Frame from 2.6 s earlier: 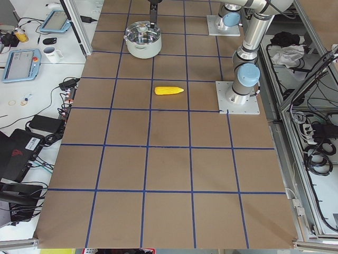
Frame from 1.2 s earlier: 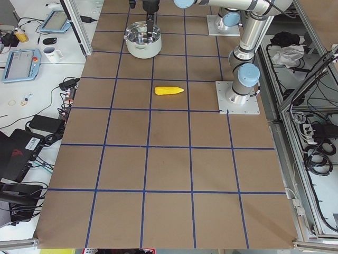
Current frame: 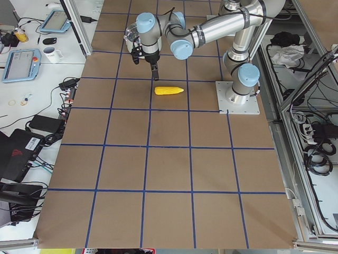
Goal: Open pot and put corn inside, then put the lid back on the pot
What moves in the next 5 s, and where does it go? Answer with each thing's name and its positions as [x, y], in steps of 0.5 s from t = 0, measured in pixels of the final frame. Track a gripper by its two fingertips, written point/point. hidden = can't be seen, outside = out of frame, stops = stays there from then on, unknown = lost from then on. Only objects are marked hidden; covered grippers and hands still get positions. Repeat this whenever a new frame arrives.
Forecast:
yellow corn cob: [168, 91] [168, 91] [168, 91] [168, 91] [168, 91] [169, 90] [171, 87] [172, 83] [172, 79] [169, 66] [163, 46]
glass pot lid: [143, 32] [143, 32] [143, 32] [143, 32] [143, 32] [143, 32] [143, 32] [146, 23] [150, 15] hidden hidden
robot's left gripper: [157, 80]/[155, 69] [159, 87]/[157, 76] [160, 90]/[159, 79] [161, 94]/[161, 83] [161, 93]/[161, 84] [161, 91]/[161, 87] [163, 88]/[163, 84] [165, 86]/[165, 82] [166, 84]/[165, 80] [160, 66]/[160, 62] [154, 43]/[154, 40]
robot's right gripper: outside outside outside [142, 12]/[144, 5] [141, 27]/[143, 19] [139, 30]/[141, 23] [139, 30]/[141, 25] [139, 29]/[140, 25] [143, 18]/[144, 14] [157, 0]/outside outside

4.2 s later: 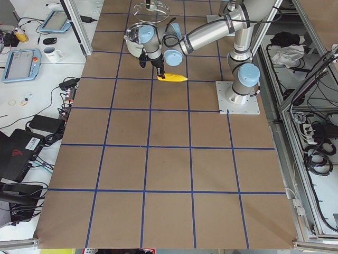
yellow corn cob: [172, 78] [166, 58] [160, 37] [153, 31] [147, 28] [143, 29] [138, 29] [139, 33] [143, 37] stops
glass pot lid: [151, 11] hidden hidden hidden hidden hidden hidden hidden hidden [151, 4] [149, 9]
robot's left gripper: [164, 78]/[164, 75] [157, 55]/[157, 51] [153, 38]/[153, 35] [147, 31]/[147, 28] [138, 27]/[138, 23] [134, 28]/[135, 24] [131, 28]/[131, 24] [130, 30]/[131, 24] [129, 31]/[130, 20] [127, 25]/[128, 14] [135, 25]/[136, 15]
robot's right gripper: [148, 8]/[148, 4] outside outside outside outside outside outside outside outside outside [140, 13]/[141, 9]

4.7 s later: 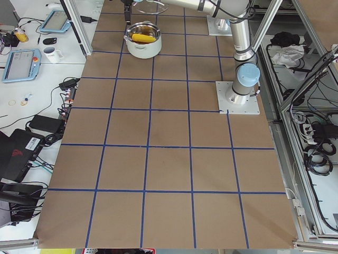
glass pot lid: [151, 4] [148, 13] [146, 22] [143, 31] stops
robot's left gripper: [129, 25]/[130, 13] [139, 26]/[141, 16] [150, 33]/[151, 23] [151, 40]/[153, 30] stops
robot's right gripper: outside [138, 20]/[139, 16] [138, 27]/[139, 23] [140, 29]/[141, 25] [140, 30]/[141, 26] [140, 30]/[141, 26] [140, 30]/[141, 26] [140, 30]/[141, 26] [140, 31]/[141, 26] [140, 30]/[142, 22] [145, 20]/[147, 13]

